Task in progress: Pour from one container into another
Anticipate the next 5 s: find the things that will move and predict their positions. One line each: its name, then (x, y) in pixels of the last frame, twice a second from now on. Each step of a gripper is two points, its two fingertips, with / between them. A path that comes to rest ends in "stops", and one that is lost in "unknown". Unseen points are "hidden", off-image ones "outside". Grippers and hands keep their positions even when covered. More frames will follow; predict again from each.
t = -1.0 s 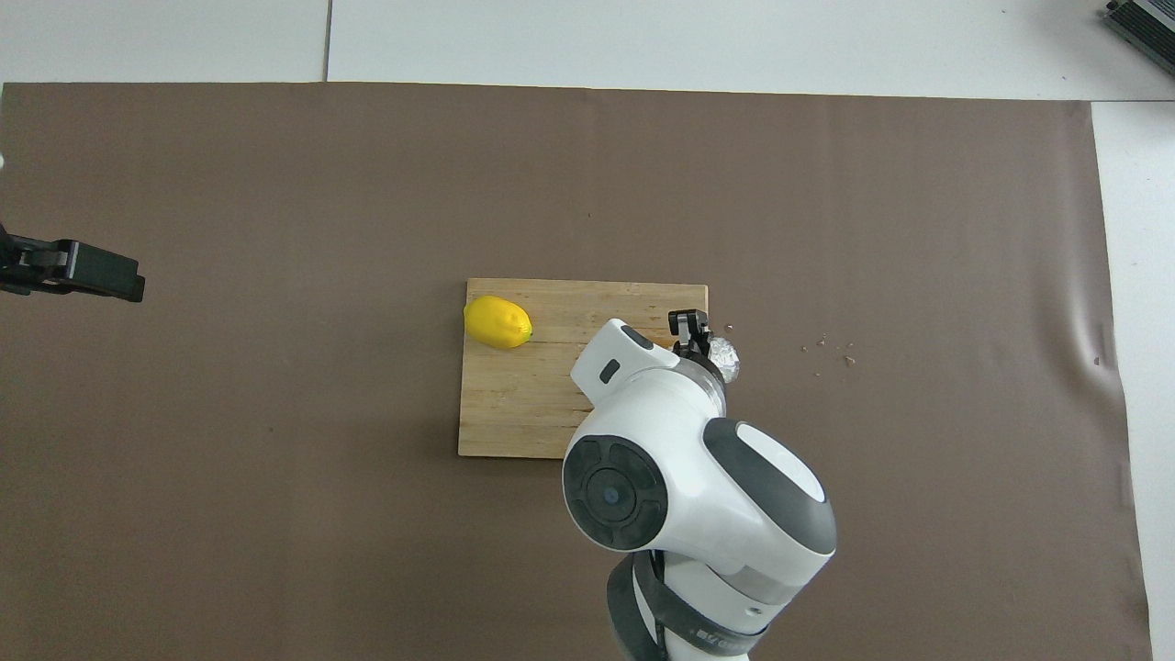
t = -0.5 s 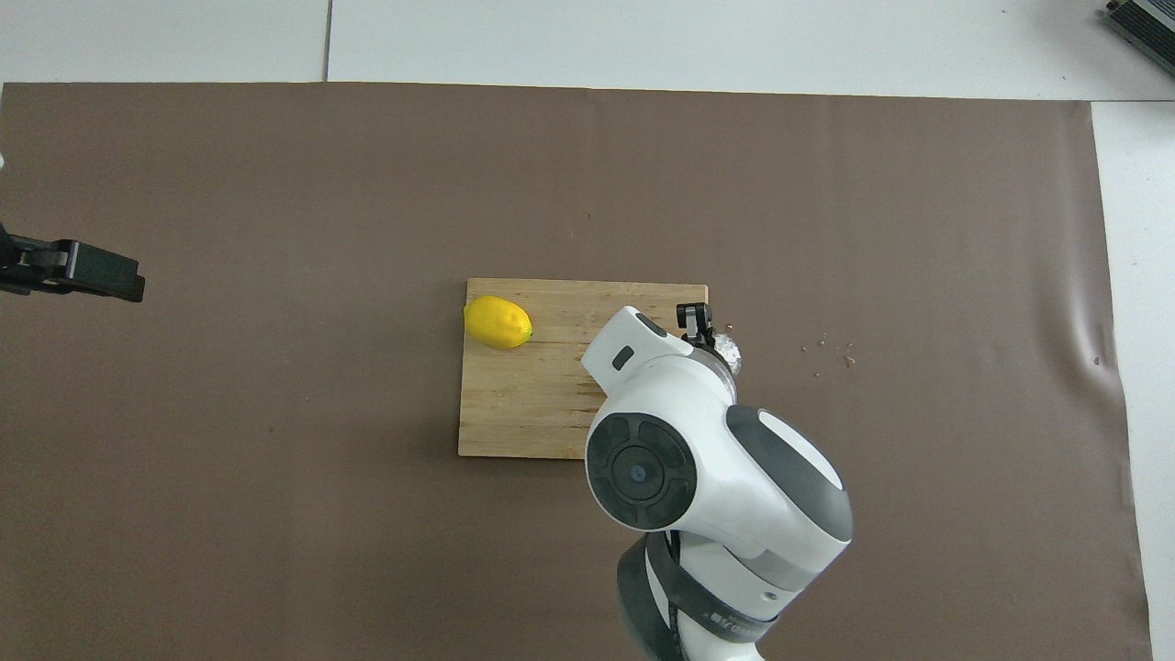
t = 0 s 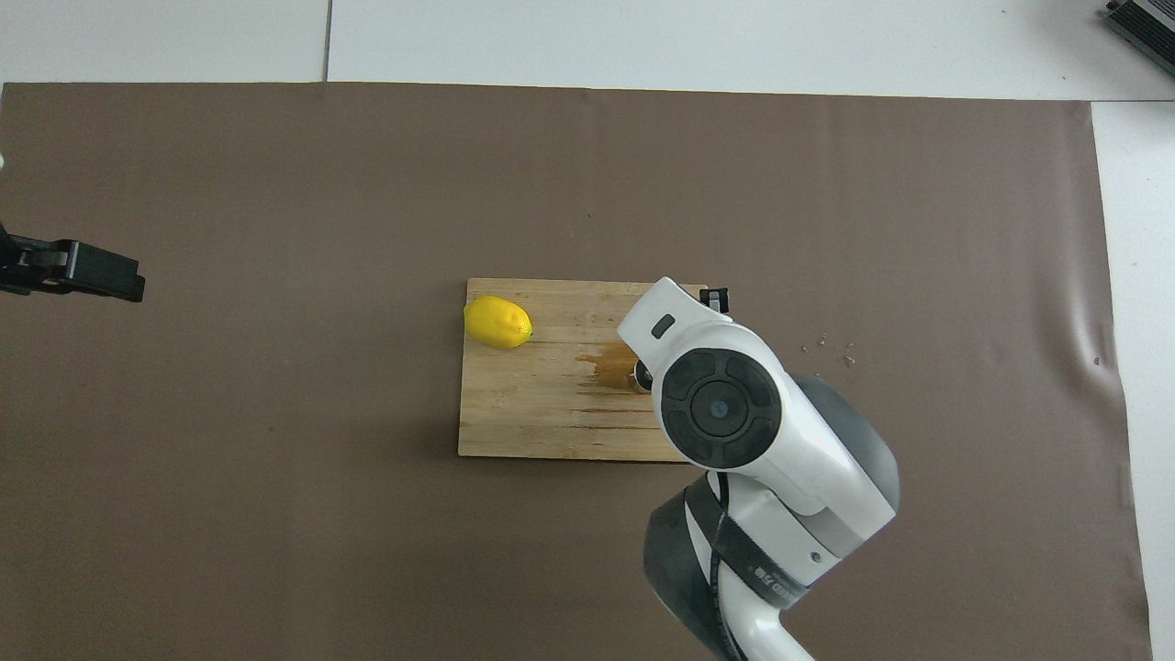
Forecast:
small clear glass: hidden (732, 340) (779, 328) (825, 322) (869, 339) (894, 350) (900, 356) (901, 360) (905, 370) stops
robot's right gripper: (726, 323)/(728, 365) (760, 312)/(762, 354) (786, 309)/(788, 350) (821, 305)/(825, 345) (868, 320)/(873, 357) (878, 335)/(884, 371) (884, 340)/(889, 375) (882, 348)/(888, 383) (891, 356)/(897, 390) (889, 359)/(894, 397) (897, 342)/(905, 406)

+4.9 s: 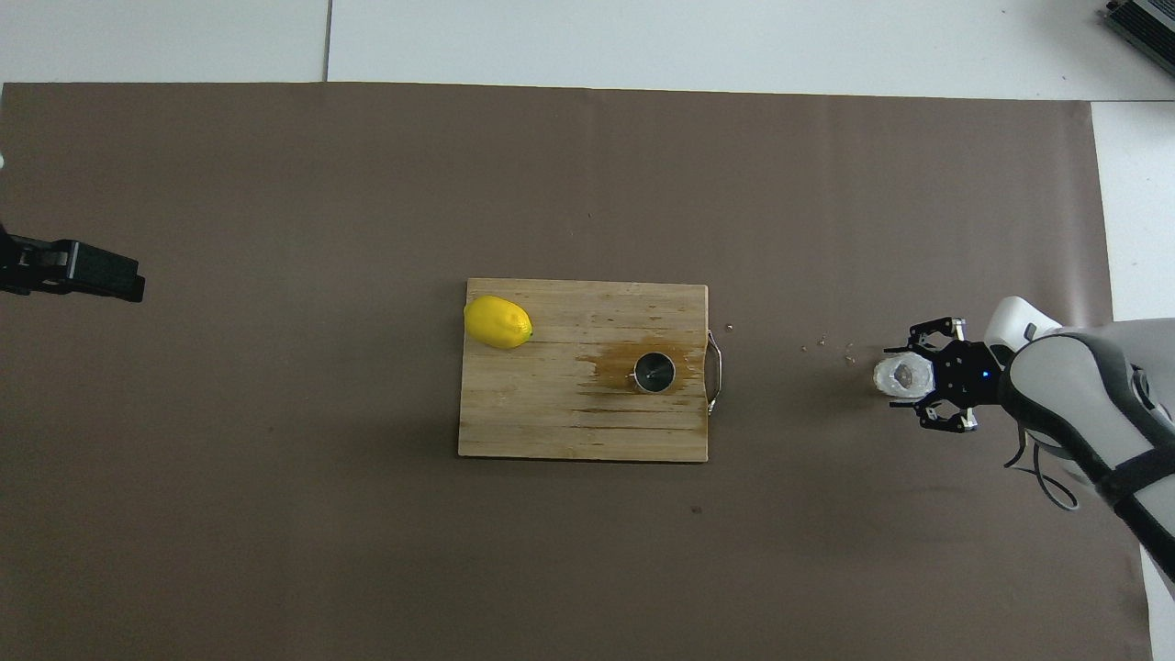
robot's right gripper: (895, 343)/(903, 407) (916, 329)/(919, 398) (949, 289)/(940, 366) (1008, 237)/(965, 310) (1022, 248)/(940, 284) (1067, 287)/(966, 286) (1065, 303)/(963, 293) (1104, 320)/(1002, 305) (1106, 328)/(1003, 320) (1117, 319)/(1011, 311) (1131, 321)/(1024, 311)

